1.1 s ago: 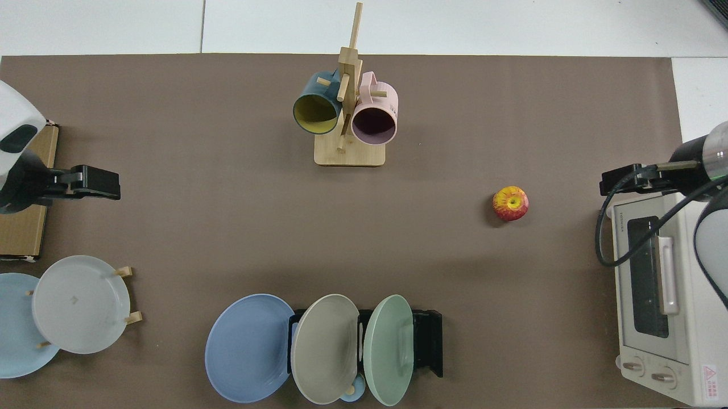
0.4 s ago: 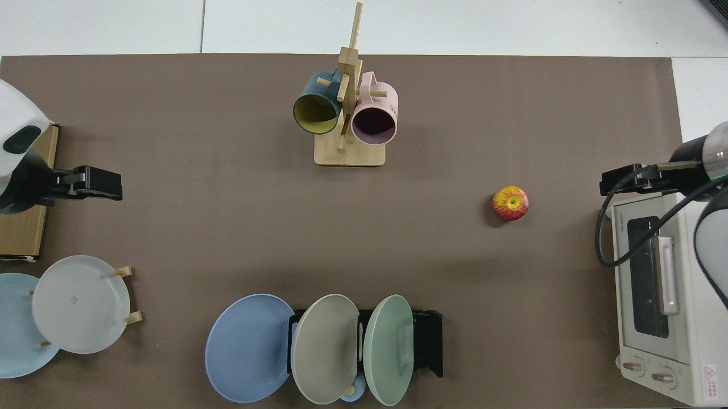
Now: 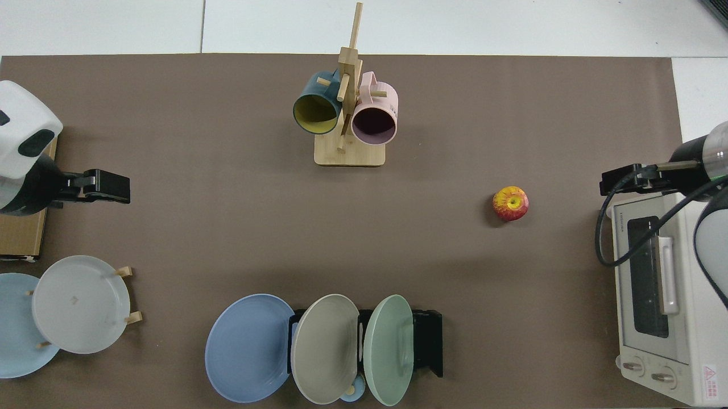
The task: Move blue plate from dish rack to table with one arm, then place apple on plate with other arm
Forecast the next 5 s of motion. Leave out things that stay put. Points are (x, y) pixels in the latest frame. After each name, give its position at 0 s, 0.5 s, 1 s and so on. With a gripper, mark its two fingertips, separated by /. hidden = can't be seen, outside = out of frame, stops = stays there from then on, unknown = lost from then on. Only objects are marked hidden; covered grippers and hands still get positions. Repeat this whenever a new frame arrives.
blue plate: (250, 348) (250, 348) (250, 348) (250, 348) (251, 346) (245, 331) (222, 279) (235, 221) (300, 207) (342, 225) (351, 240)
red-yellow apple: (511, 203) (511, 203) (511, 203) (511, 203) (511, 203) (511, 203) (511, 203) (516, 196) (537, 191) (554, 194) (553, 198)
left gripper: (130, 181)/(130, 201) (196, 229)/(196, 245) (243, 300)/(243, 312) (250, 315)/(249, 326) (248, 322)/(247, 332) (235, 317)/(234, 326) (208, 271)/(207, 281) (207, 211)/(208, 223) (267, 195)/(269, 206) (316, 216)/(317, 225) (325, 230)/(325, 239)
right gripper: (602, 175)/(601, 193) (601, 175)/(600, 193) (584, 172)/(584, 189) (534, 160)/(536, 175) (500, 176)/(503, 190) (500, 188)/(506, 209) (503, 191)/(510, 216) (508, 183)/(514, 208) (525, 176)/(531, 202) (540, 178)/(545, 204) (540, 182)/(544, 207)

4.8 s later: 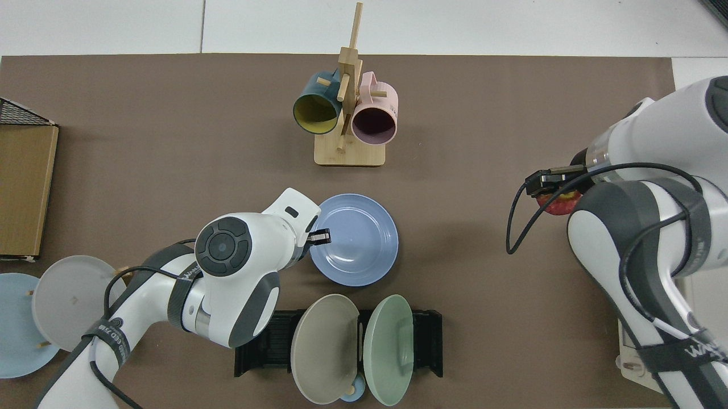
red-yellow apple: (559, 197) (544, 199) (505, 209) (416, 240) hidden hidden hidden (363, 257) stops
left gripper: (329, 232)/(330, 241) (317, 227)/(317, 237) (252, 204)/(252, 219) (144, 206)/(143, 225) (126, 205)/(125, 225) (128, 204)/(128, 224) (131, 204)/(130, 223) (133, 203)/(132, 223) stops
right gripper: (545, 181)/(549, 207) (530, 184)/(535, 209) (491, 192)/(496, 218) (405, 225)/(409, 251) (359, 239)/(363, 266) (355, 242)/(359, 269) (353, 240)/(358, 270) (340, 221)/(343, 243) (416, 167)/(418, 184) (519, 149)/(521, 166) (589, 169)/(588, 188)

